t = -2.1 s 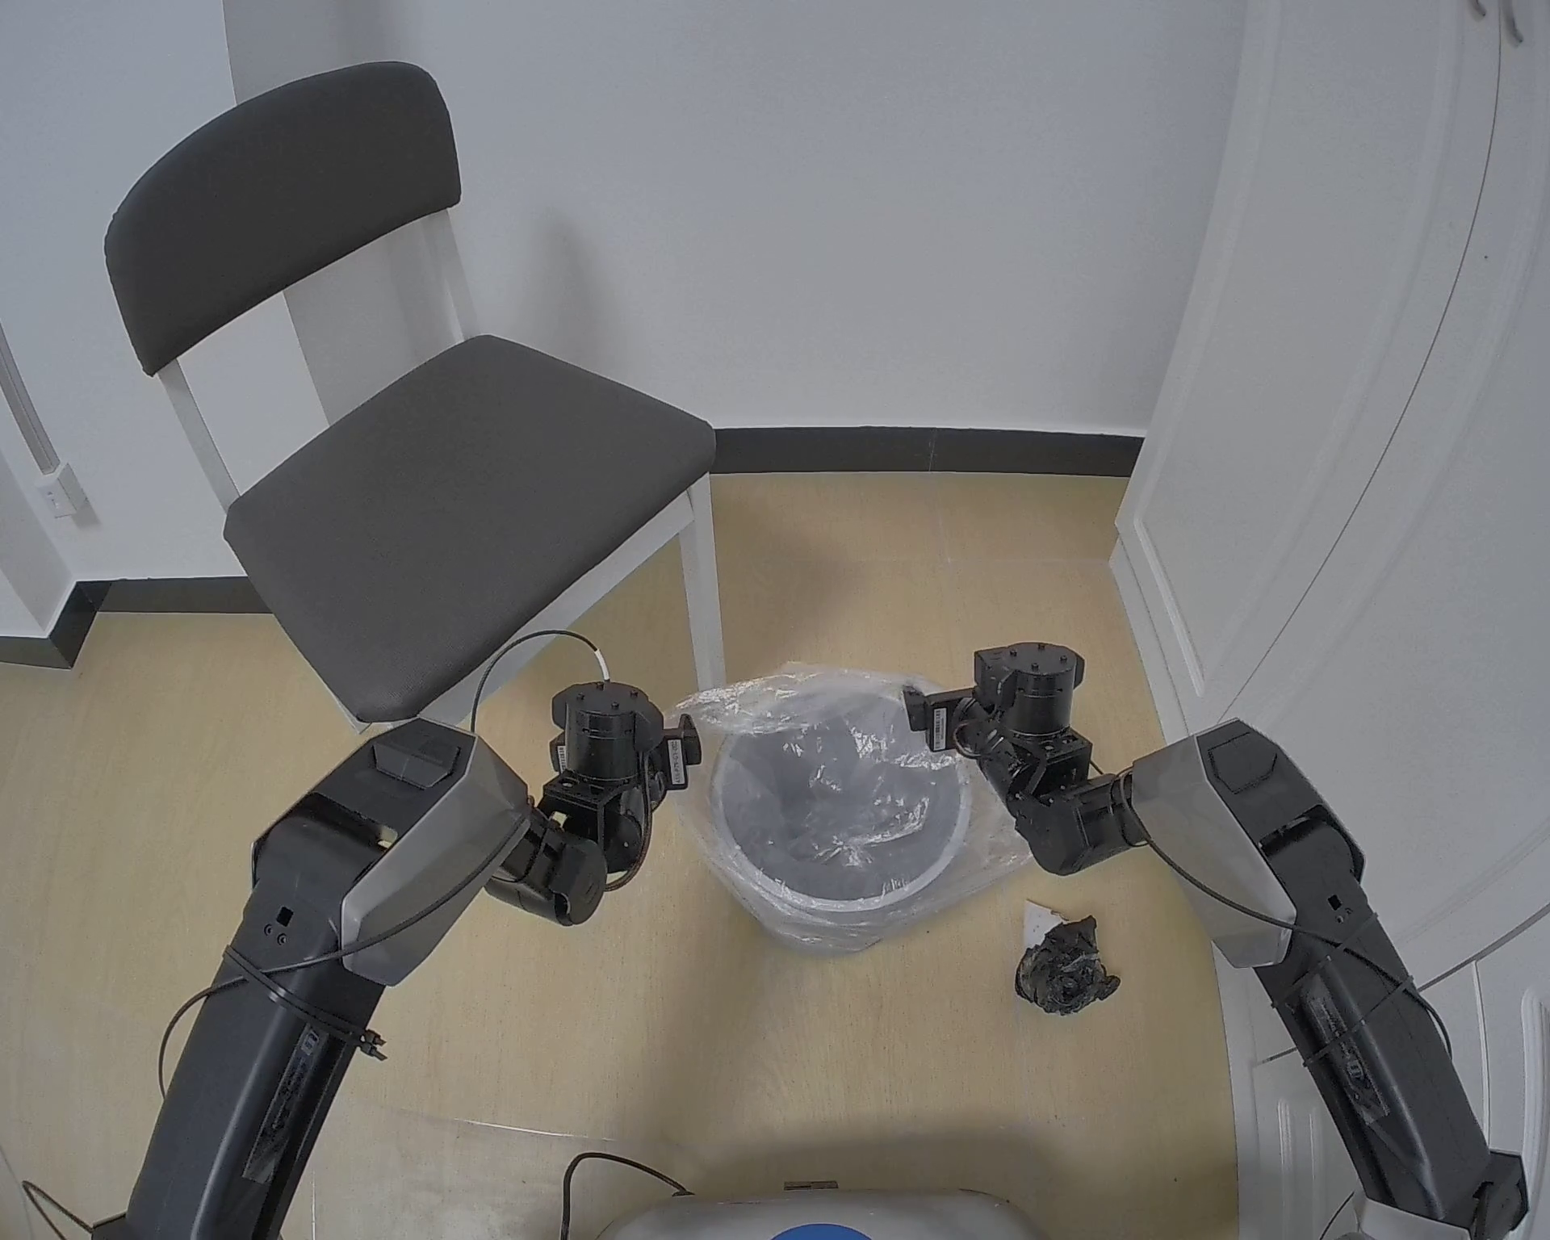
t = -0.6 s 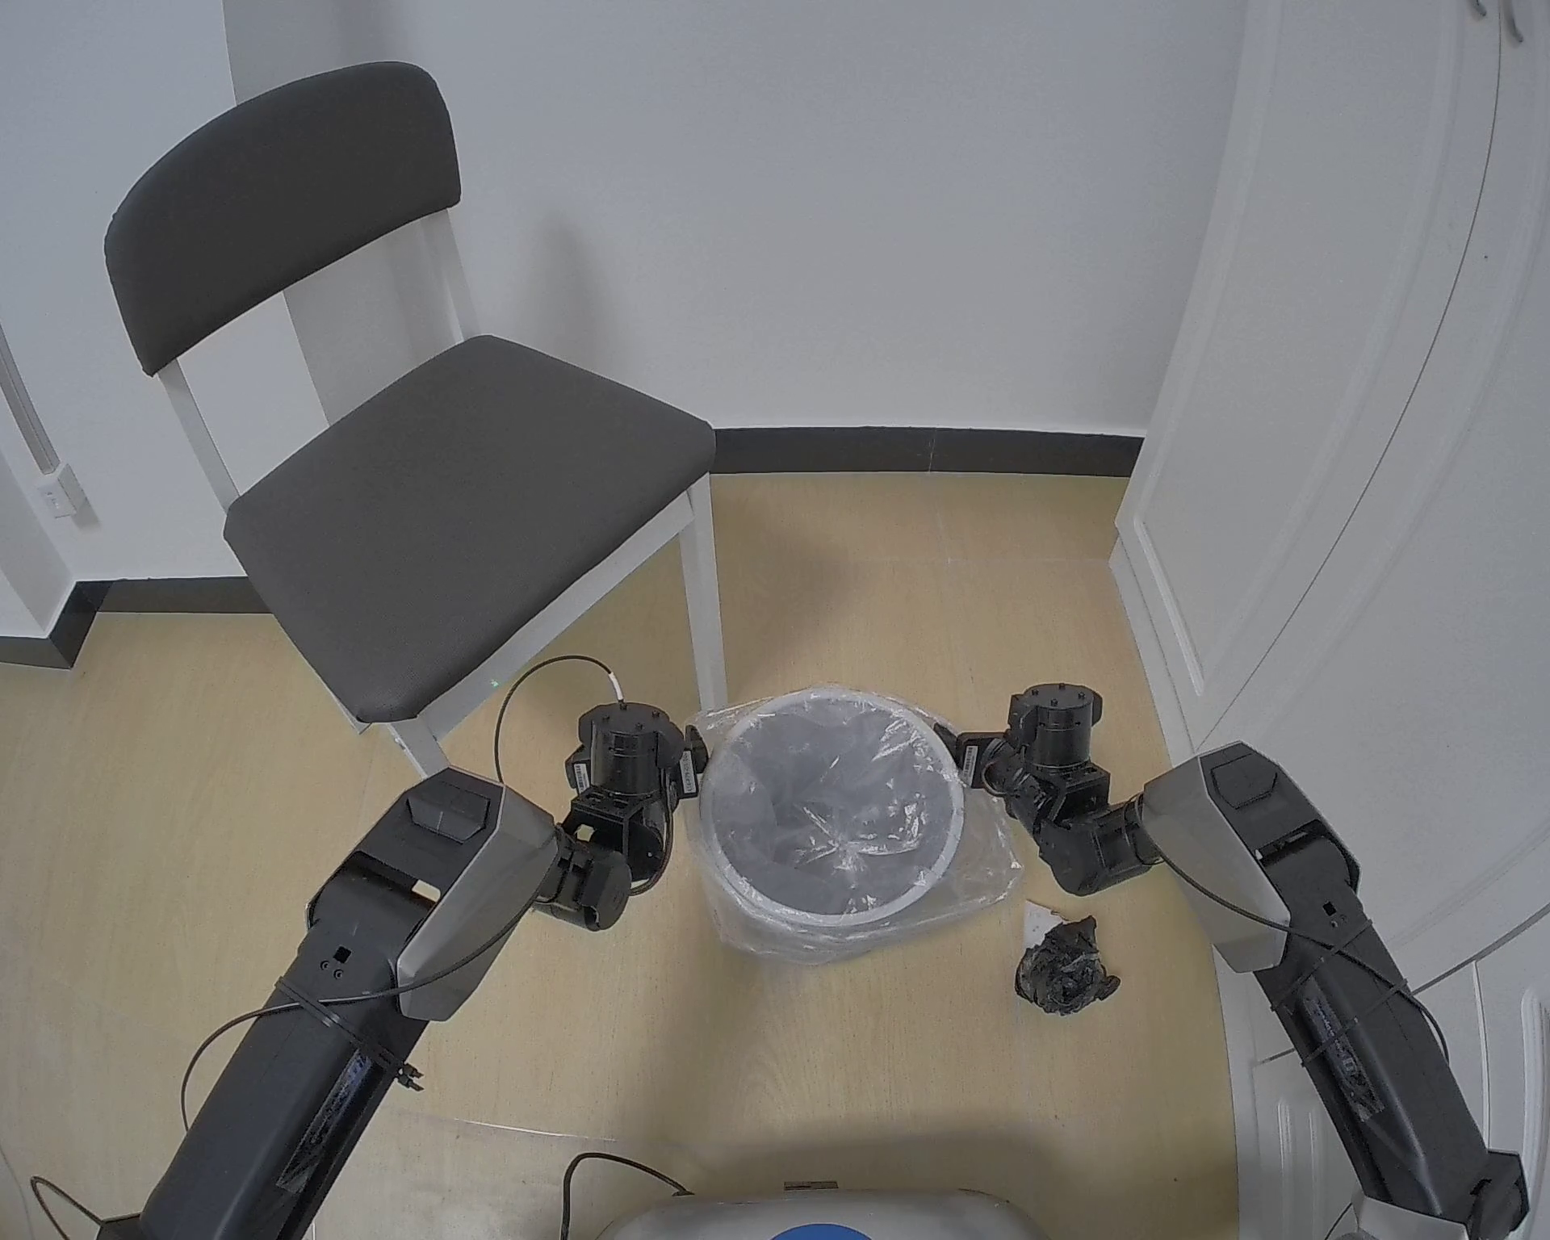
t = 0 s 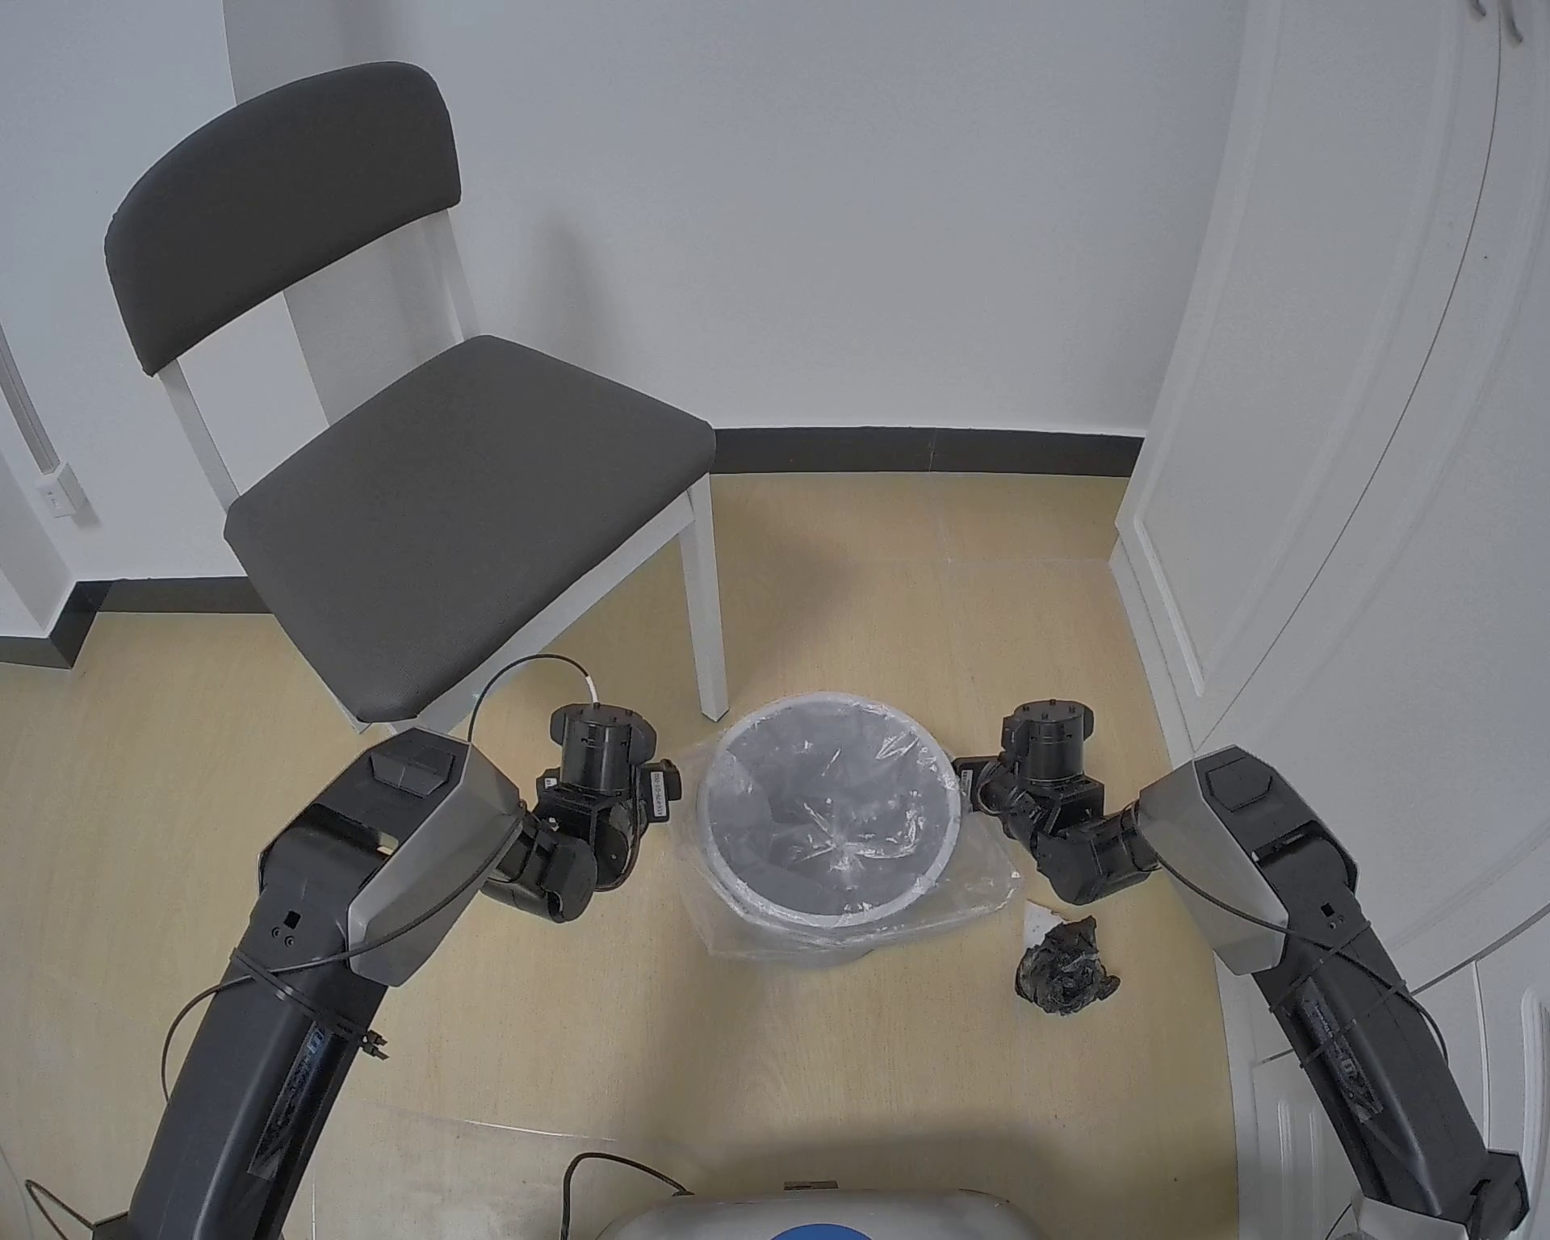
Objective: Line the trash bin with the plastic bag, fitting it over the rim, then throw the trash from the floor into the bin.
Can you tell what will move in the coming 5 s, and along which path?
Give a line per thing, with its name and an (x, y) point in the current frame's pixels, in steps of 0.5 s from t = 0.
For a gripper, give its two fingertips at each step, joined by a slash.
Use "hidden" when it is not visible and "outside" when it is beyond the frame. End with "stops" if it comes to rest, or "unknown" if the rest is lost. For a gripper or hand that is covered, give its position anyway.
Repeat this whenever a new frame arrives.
robot's left gripper: (568, 773)/(662, 768) (576, 789)/(670, 785) (573, 792)/(666, 789) (572, 792)/(665, 788) (581, 791)/(674, 787) (580, 798)/(674, 796) (579, 795)/(673, 793) (580, 792)/(674, 790) (582, 792)/(675, 790) (582, 795)/(675, 793) (581, 798)/(675, 806)
robot's right gripper: (939, 758)/(1023, 754) (941, 789)/(1024, 784) (952, 771)/(1036, 770) (994, 767)/(1082, 771) (1002, 770)/(1091, 774) (995, 811)/(1085, 805) (974, 808)/(1061, 797) (950, 824)/(1034, 814) (940, 849)/(1023, 841) (957, 827)/(1042, 819) (1013, 809)/(1104, 803)

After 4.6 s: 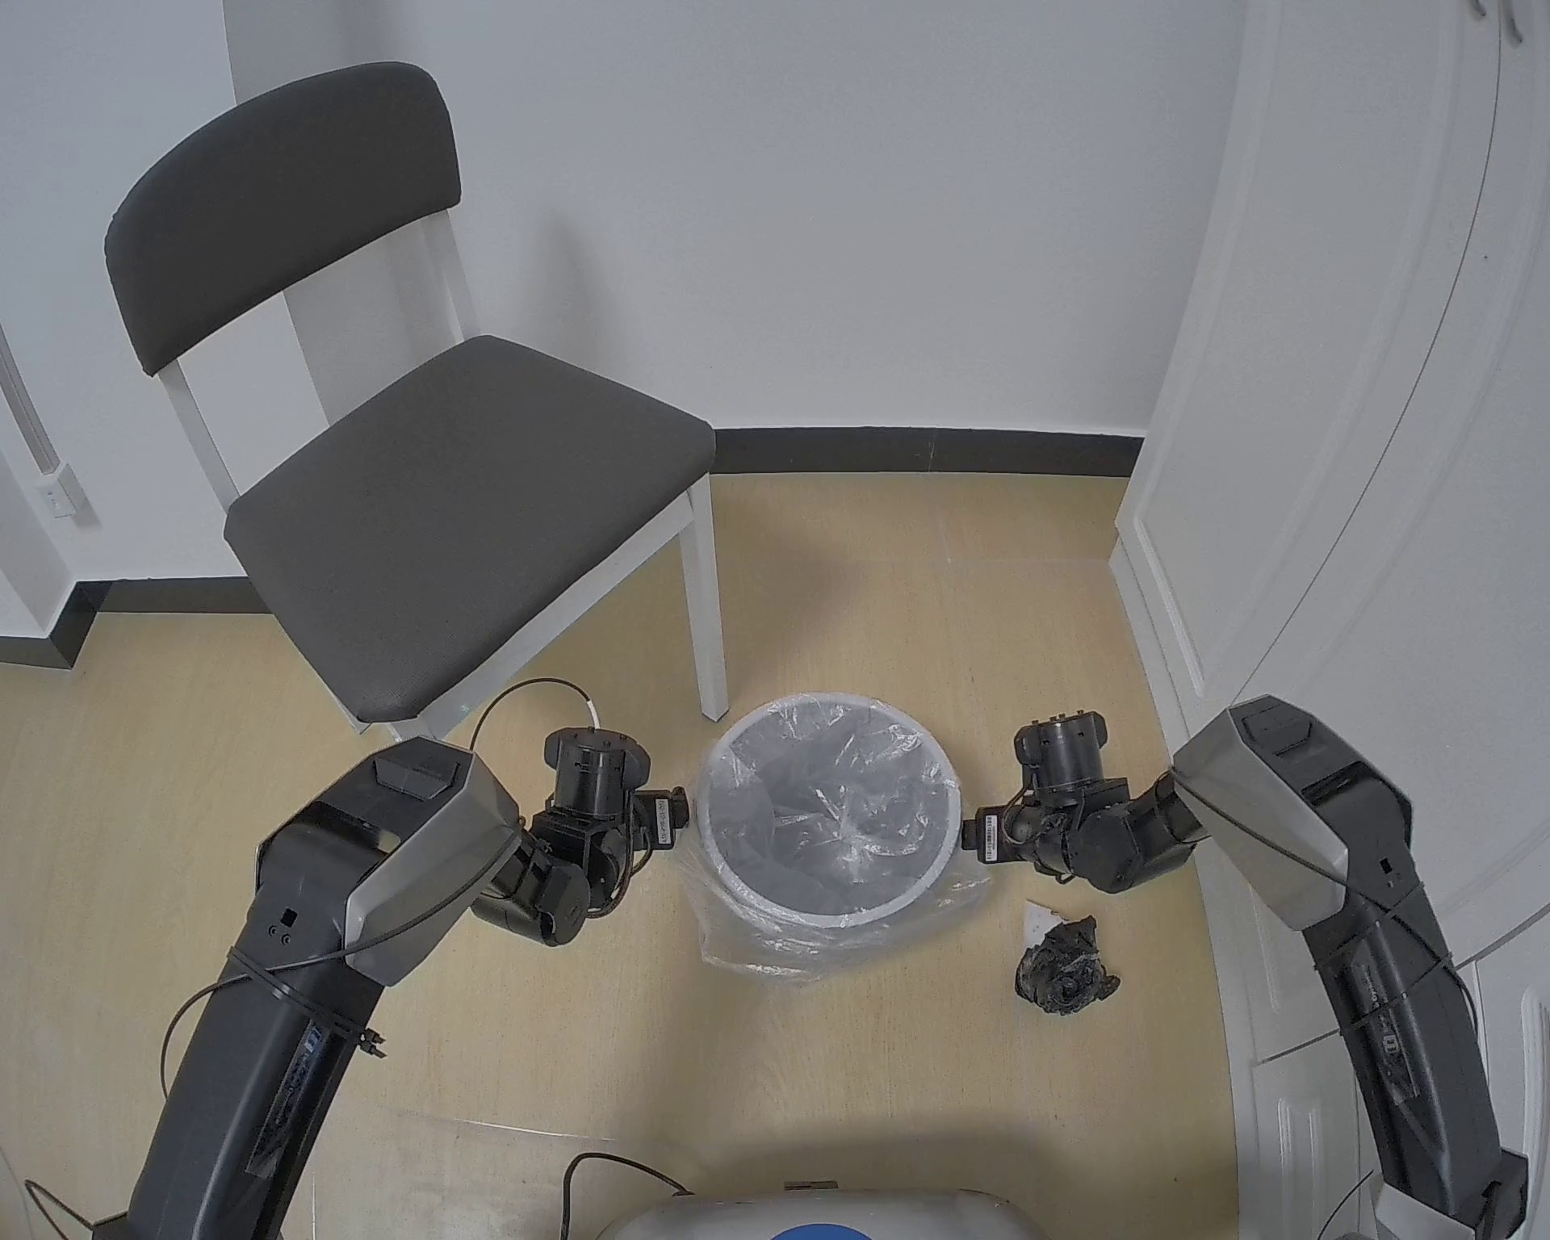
clear plastic bag: (833, 836) (833, 837) (833, 838) (833, 838) (833, 838) (833, 838) (833, 836) (828, 823) (821, 808) stops
robot's left gripper: (582, 796)/(675, 794) (578, 795)/(671, 809) (581, 804)/(664, 836) (560, 792)/(647, 815) (575, 844)/(665, 882) (709, 882)/(795, 945) (702, 878)/(787, 938) (714, 848)/(753, 873) (688, 829)/(692, 832) (683, 835)/(687, 837) (651, 829)/(714, 873)
robot's right gripper: (964, 827)/(1050, 819) (1031, 797)/(1124, 793) (1057, 758)/(1149, 765) (1054, 762)/(1147, 769) (1049, 765)/(1143, 770) (1038, 774)/(1133, 776) (1041, 773)/(1135, 776) (1041, 772)/(1135, 775) (1041, 773)/(1136, 776) (1038, 786)/(1131, 788) (1050, 792)/(1141, 794)

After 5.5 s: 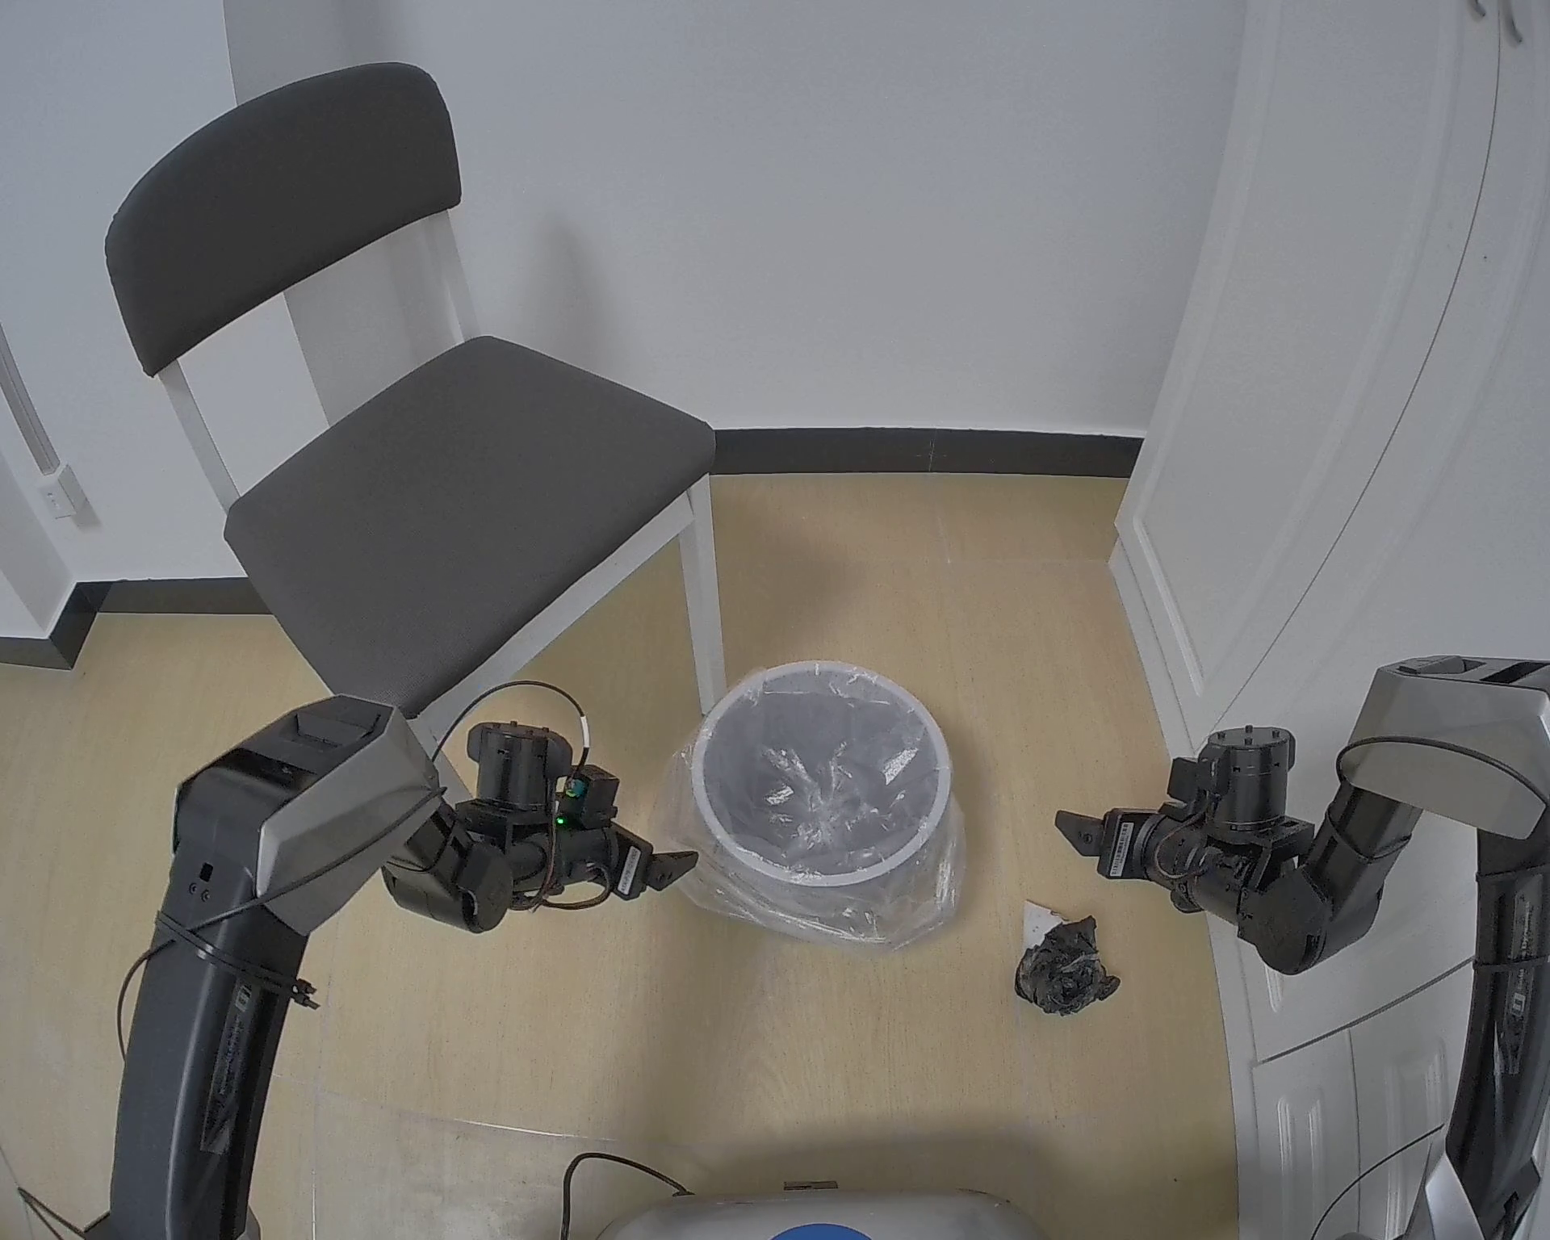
clear plastic bag: (816, 806) (816, 806) (816, 806) (815, 804) (814, 802) (812, 781) stops
round light grey trash bin: (821, 794) (821, 794) (821, 794) (821, 792) (821, 790) (818, 769) stops
crumpled black and white trash: (1063, 961) (1063, 961) (1063, 961) (1062, 959) (1061, 957) (1058, 935) stops
robot's left gripper: (612, 814)/(689, 857) (572, 824)/(658, 876) (500, 739)/(606, 788) (389, 706)/(503, 728) (358, 709)/(463, 718) (365, 726)/(469, 738) (378, 737)/(483, 753) (390, 760)/(498, 787) (408, 794)/(517, 826) (423, 817)/(536, 869) (427, 818)/(540, 870)
robot's right gripper: (1063, 819)/(1151, 821) (1074, 838)/(1162, 834) (1109, 801)/(1202, 795) (1151, 778)/(1251, 777) (1150, 793)/(1249, 791) (1161, 793)/(1258, 793) (1179, 798)/(1272, 804) (1170, 839)/(1257, 851) (1104, 863)/(1190, 876) (1059, 830)/(1141, 849) (1032, 819)/(1112, 842)

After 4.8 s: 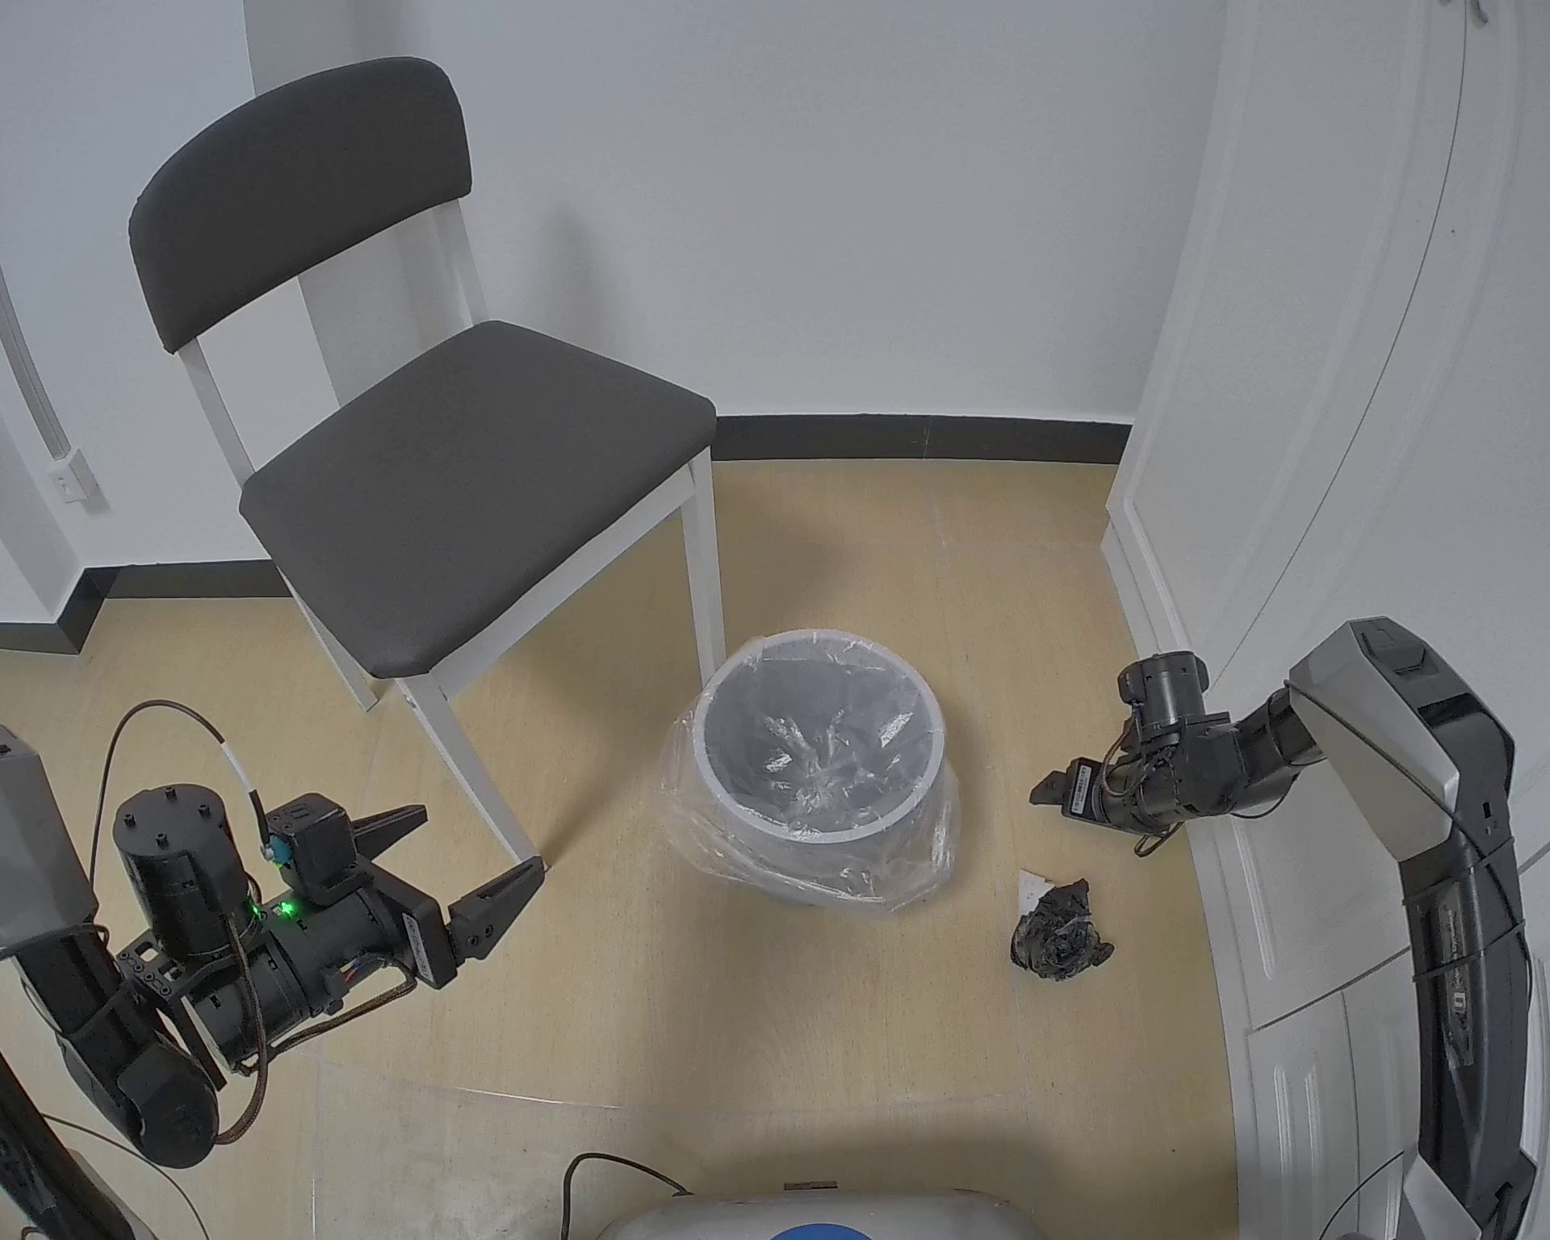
crumpled black and white trash: (1058, 928) (1058, 928) (1058, 928) (1058, 928) (1058, 928) (1059, 926) (1067, 890) (1079, 817) (1073, 771) (1066, 723) (1017, 668)
robot's left gripper: (423, 815)/(536, 867) (434, 824)/(547, 876) (440, 829)/(553, 882) (445, 834)/(558, 889) (446, 835)/(559, 889) (444, 833)/(557, 888) (439, 823)/(554, 881) (438, 810)/(554, 871) (424, 789)/(543, 853) (408, 764)/(528, 830) (399, 747)/(520, 816)
robot's right gripper: (1038, 801)/(1119, 821) (1034, 853)/(1114, 877) (1026, 881)/(1104, 903) (1024, 890)/(1102, 910) (1024, 891)/(1101, 911) (1062, 900)/(1066, 900) (1072, 877)/(1076, 879) (1108, 761)/(1112, 763) (1106, 679)/(1110, 681) (1088, 668)/(1093, 668) (1138, 617)/(1142, 612)

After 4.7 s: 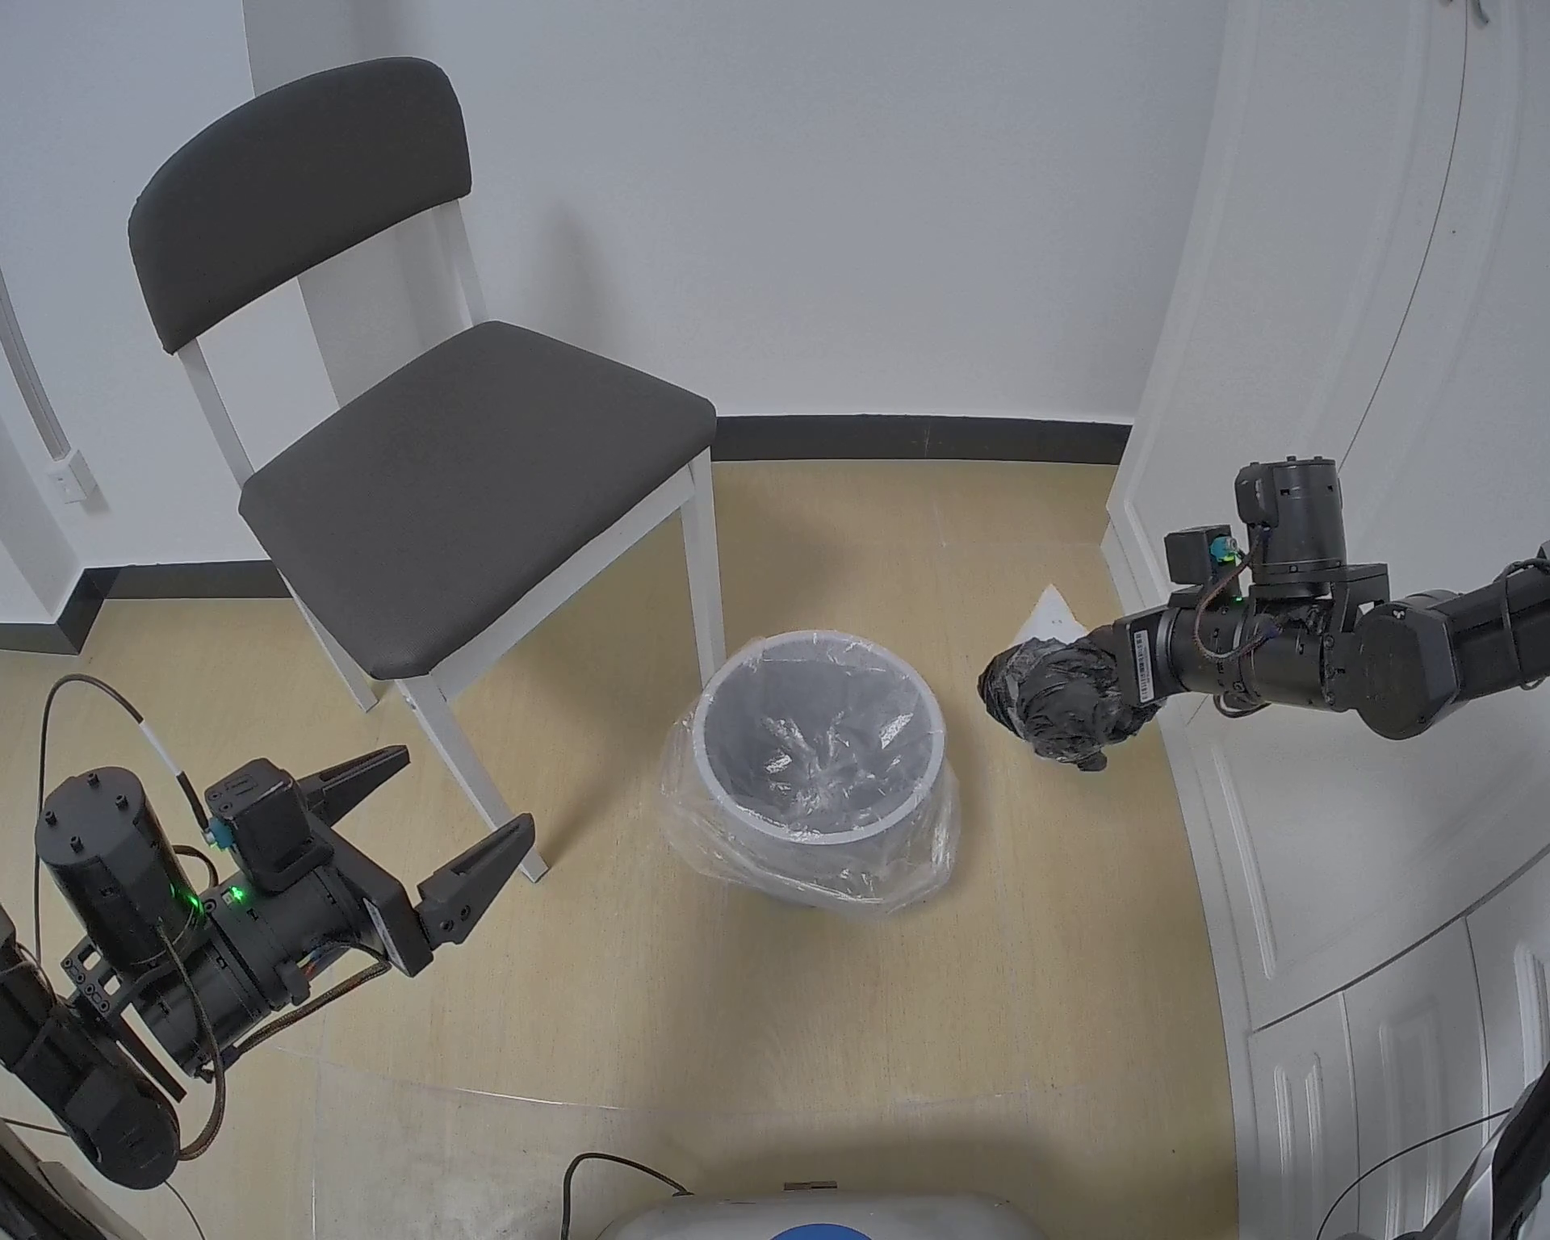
crumpled black and white trash: (1056, 688) (991, 656) (869, 644) (781, 727) (809, 739) (826, 777) stops
robot's left gripper: (404, 757)/(525, 825) (395, 743)/(517, 812) (377, 730)/(498, 794) (361, 720)/(482, 780) (362, 722)/(481, 781) (363, 723)/(482, 782) (370, 731)/(490, 792) (372, 725)/(493, 785) (262, 608)/(384, 633) (81, 653)/(175, 672) outside/(58, 870)
robot's right gripper: (1103, 639)/(1108, 637) (1133, 604)/(1135, 598) (917, 609)/(915, 603) (824, 698)/(822, 693) (837, 706)/(836, 701) (854, 737)/(834, 688) (847, 693)/(820, 590) (960, 552)/(1016, 438) (1280, 379)/(1392, 372) outside outside

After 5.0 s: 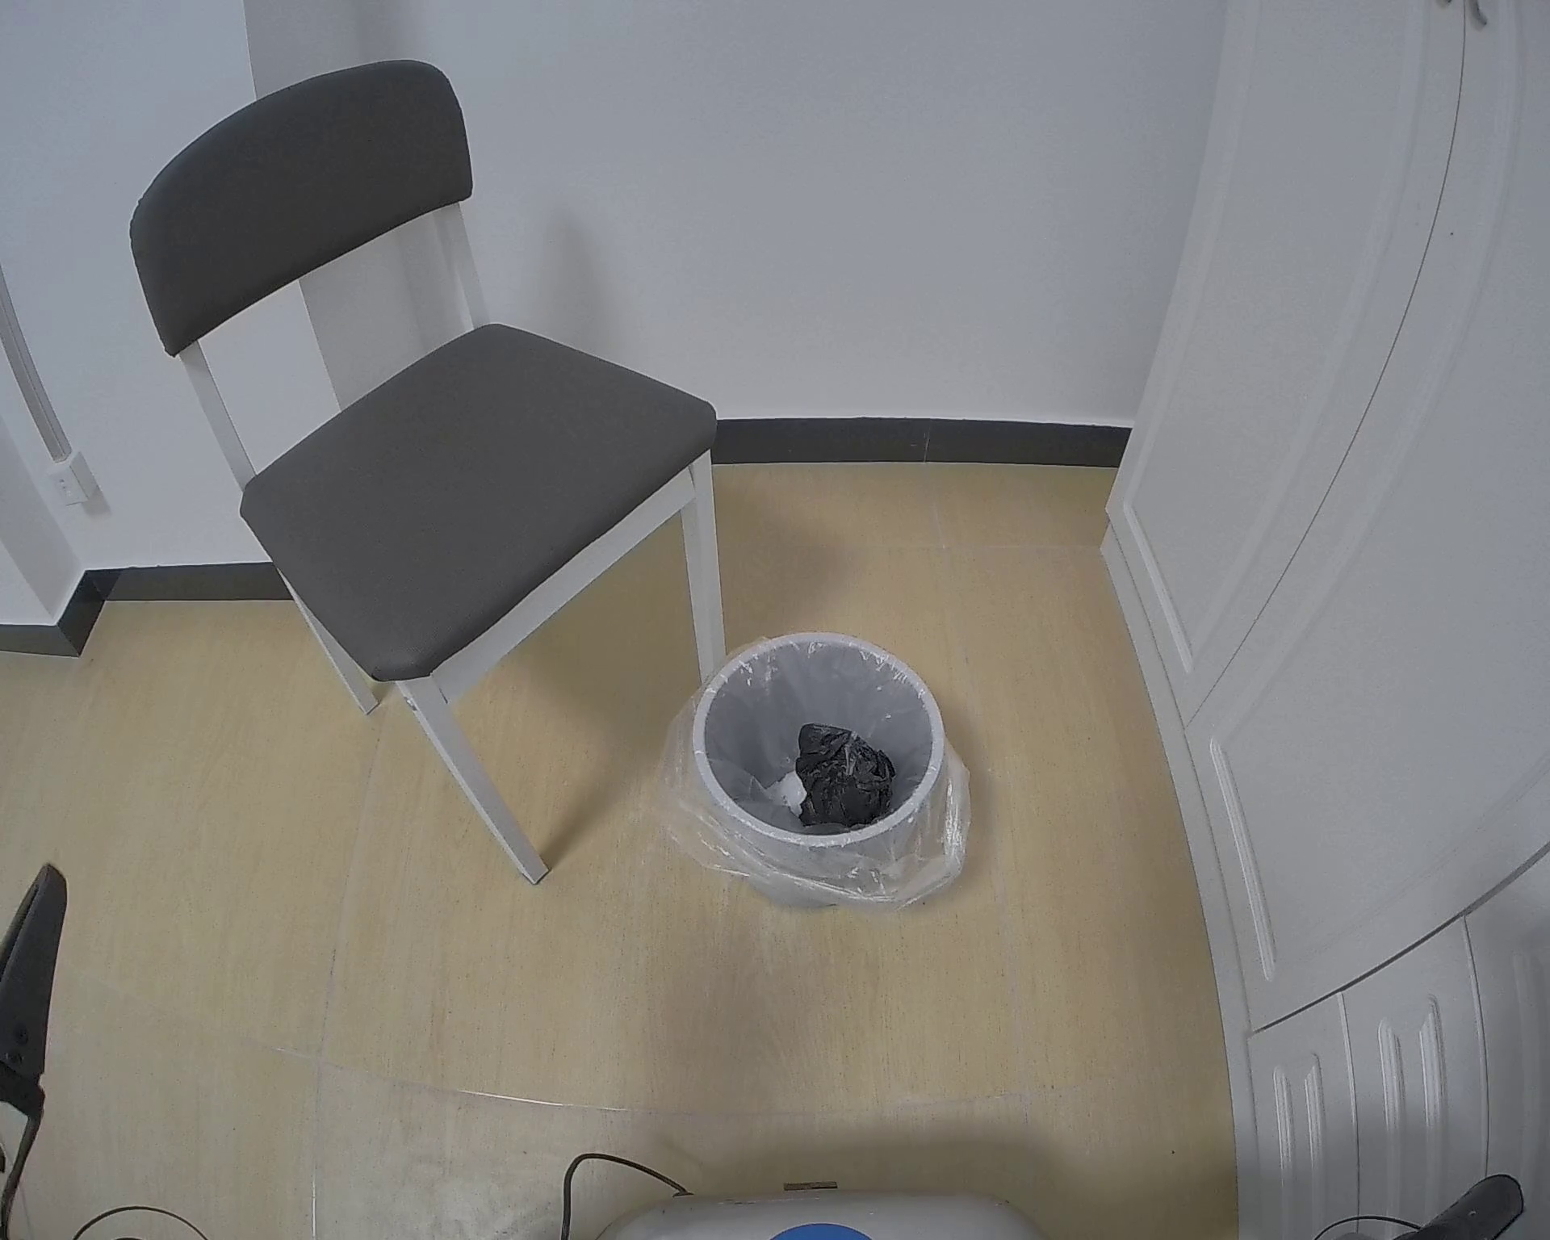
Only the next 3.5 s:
robot's left gripper: outside/(58, 870) outside/(46, 968) (52, 1025)/(149, 1068) (41, 1030)/(135, 1060) (73, 1042)/(185, 1101) stops
robot's right gripper: outside outside (1545, 957)/outside (1509, 993)/outside (1487, 1011)/outside (1456, 1041)/(1547, 976) (1496, 1002)/outside (1462, 1035)/(1541, 992)

